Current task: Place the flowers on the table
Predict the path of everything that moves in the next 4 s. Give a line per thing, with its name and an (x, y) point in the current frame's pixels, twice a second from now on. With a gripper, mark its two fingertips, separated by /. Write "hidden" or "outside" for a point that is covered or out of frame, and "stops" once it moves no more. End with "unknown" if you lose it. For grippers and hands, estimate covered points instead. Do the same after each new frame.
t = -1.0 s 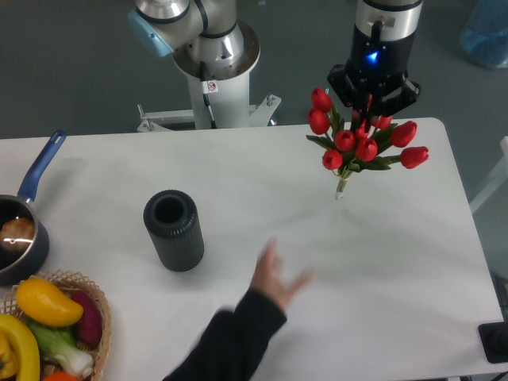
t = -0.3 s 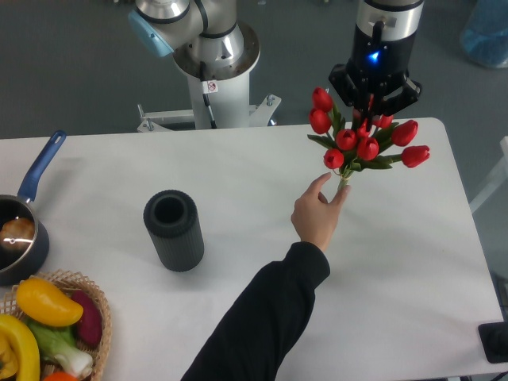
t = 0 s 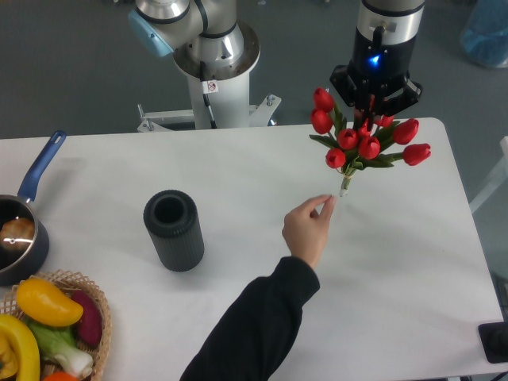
red tulip bouquet: (362, 142) (359, 137) (344, 152) (359, 175) (346, 199) (335, 217) (330, 230) (328, 237) (328, 237)
gripper: (367, 127)/(366, 127) (364, 122)/(363, 122) (343, 139)/(343, 139) (336, 154)/(335, 154) (336, 175)/(334, 174) (331, 202)/(327, 200) (345, 211)/(313, 200) (355, 207)/(308, 190) (379, 198)/(328, 184)

